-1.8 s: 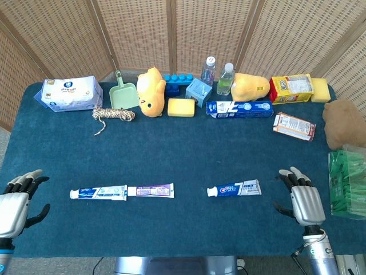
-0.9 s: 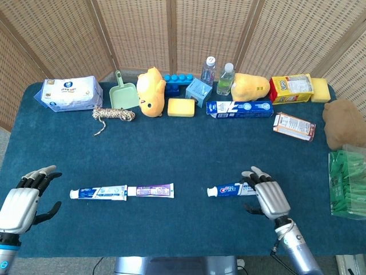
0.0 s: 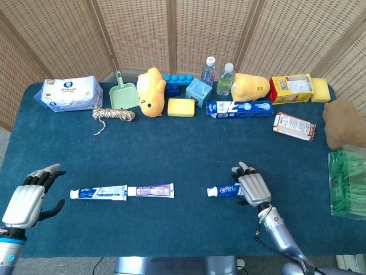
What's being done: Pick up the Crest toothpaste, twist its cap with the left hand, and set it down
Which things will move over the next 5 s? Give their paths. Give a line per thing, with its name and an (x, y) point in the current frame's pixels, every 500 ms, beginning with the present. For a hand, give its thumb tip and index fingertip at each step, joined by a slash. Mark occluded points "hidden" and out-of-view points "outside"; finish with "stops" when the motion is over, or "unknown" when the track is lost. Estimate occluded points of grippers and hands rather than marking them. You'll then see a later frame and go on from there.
blue Crest toothpaste tube: (236, 189) (235, 190) (233, 185) (234, 184) (233, 186) (226, 194) (218, 201) (210, 205) (205, 210) (200, 214) (199, 216)
left robot hand: (63, 201)/(66, 172) (62, 201)/(63, 171) (61, 196)/(63, 166) (73, 192)/(77, 162) (86, 190)/(94, 161) (104, 191)/(115, 165) (122, 193)/(135, 170) (140, 196)/(152, 175) (159, 200)/(170, 182) (168, 202)/(178, 187) (170, 203)/(179, 191)
right robot hand: (238, 201)/(232, 177) (237, 200)/(230, 176) (234, 193)/(231, 174) (234, 189)/(233, 173) (230, 191)/(232, 175) (222, 197)/(225, 181) (212, 203)/(216, 188) (204, 208)/(209, 192) (198, 212)/(202, 196) (193, 216)/(197, 199) (192, 218)/(196, 201)

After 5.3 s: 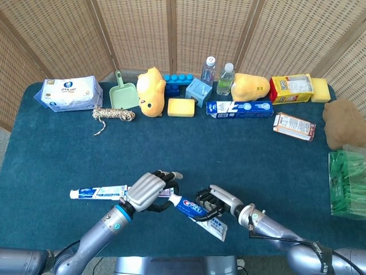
blue Crest toothpaste tube: (200, 216) (200, 216) (204, 212) (205, 210) (201, 211) (196, 214) (196, 212) (197, 211) (198, 209) (199, 205) (200, 199)
left robot hand: (170, 202)/(177, 192) (170, 203)/(175, 194) (164, 198)/(168, 191) (158, 197)/(166, 185) (157, 199)/(170, 179) (166, 204)/(177, 187) (165, 201)/(172, 190) (164, 201)/(170, 190) (162, 202)/(168, 192) stops
right robot hand: (193, 218)/(197, 201) (193, 217)/(198, 201) (199, 215)/(202, 198) (199, 212)/(203, 196) (195, 213)/(199, 196) (190, 216)/(193, 199) (191, 215)/(194, 198) (192, 214)/(195, 198) (194, 214)/(195, 197) (196, 210)/(197, 193) (199, 204)/(199, 189)

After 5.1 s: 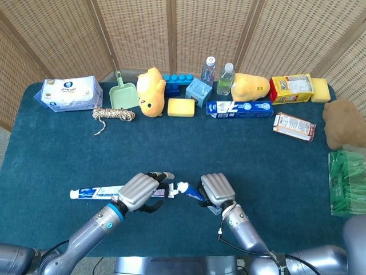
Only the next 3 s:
blue Crest toothpaste tube: (201, 198) (218, 183) (236, 178) (244, 173) (247, 163) stops
left robot hand: (161, 202)/(167, 194) (133, 183)/(139, 171) (89, 175)/(93, 161) (60, 180)/(64, 163) (47, 190)/(50, 170) (36, 207)/(38, 186) (32, 214)/(34, 192)
right robot hand: (199, 203)/(199, 188) (215, 187)/(217, 174) (235, 182)/(236, 166) (245, 182)/(245, 163) (253, 183)/(254, 164) (267, 189)/(269, 172) (273, 198)/(276, 180)

